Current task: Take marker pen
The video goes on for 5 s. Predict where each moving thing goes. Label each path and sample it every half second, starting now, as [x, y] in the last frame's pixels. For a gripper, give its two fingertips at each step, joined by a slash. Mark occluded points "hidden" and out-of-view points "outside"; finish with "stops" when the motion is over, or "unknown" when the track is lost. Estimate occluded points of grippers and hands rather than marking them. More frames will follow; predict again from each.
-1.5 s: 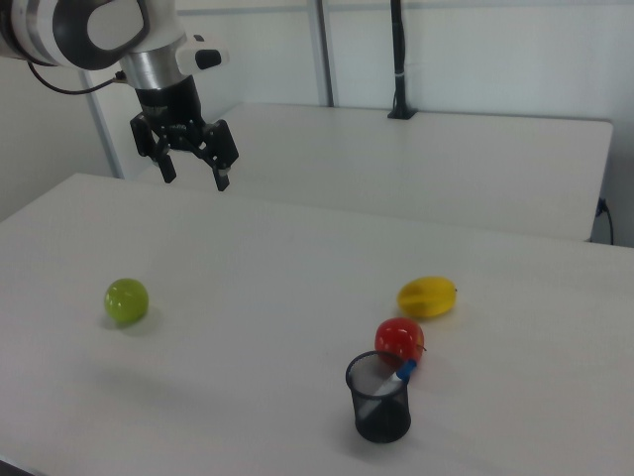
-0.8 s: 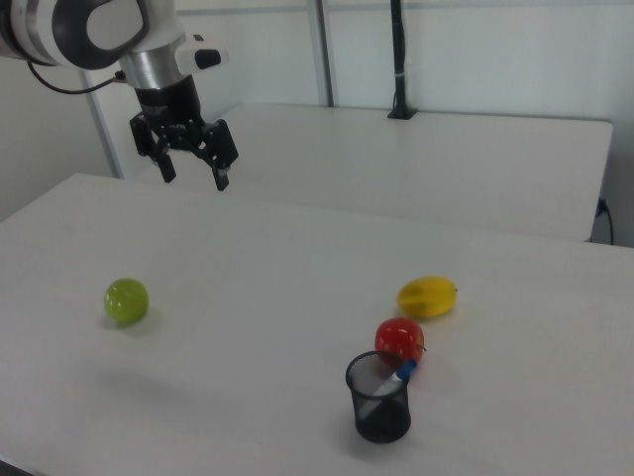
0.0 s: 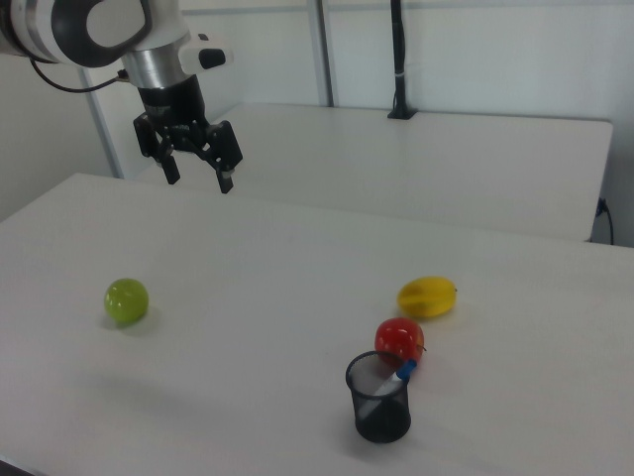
blue and white marker pen: [386, 390] [386, 390] [386, 390] [386, 390] [386, 390] [386, 390] [386, 390] [385, 396] [383, 403] [385, 397] [382, 345]
black mesh pen holder: [378, 397] [378, 397] [378, 397] [378, 397] [378, 397] [378, 397] [378, 397] [378, 403] [377, 412] [376, 417] [376, 417]
gripper: [227, 192]/[178, 184] [273, 192]/[230, 182] [330, 200]/[308, 176] [380, 260]/[363, 227] [388, 314]/[380, 293] [400, 349]/[394, 330] [410, 378]/[404, 359] [414, 388]/[407, 370] [413, 383]/[410, 376] [414, 379]/[411, 371] [419, 325]/[416, 317]

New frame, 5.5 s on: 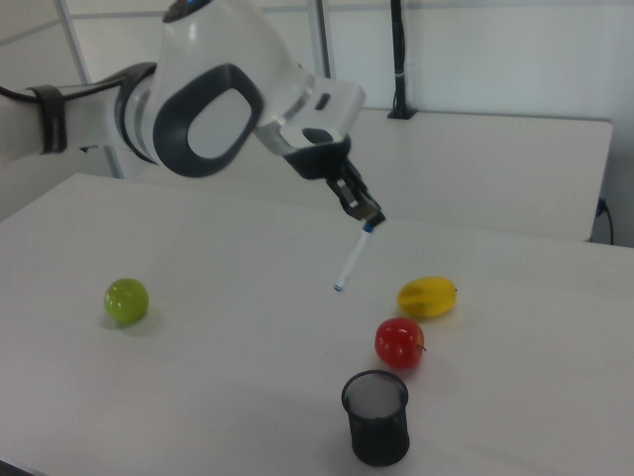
blue and white marker pen: [357, 253] [306, 264] [255, 276] [204, 287] [197, 297] [193, 307] [198, 310] stops
gripper: [380, 223]/[377, 216] [289, 202]/[285, 198] [240, 229]/[235, 226] [219, 257]/[212, 255] [215, 272]/[208, 270] [211, 281]/[203, 279] [225, 272]/[189, 265] [209, 251]/[171, 245] [181, 217]/[140, 208] [160, 198]/[119, 186] [194, 192]/[148, 182]

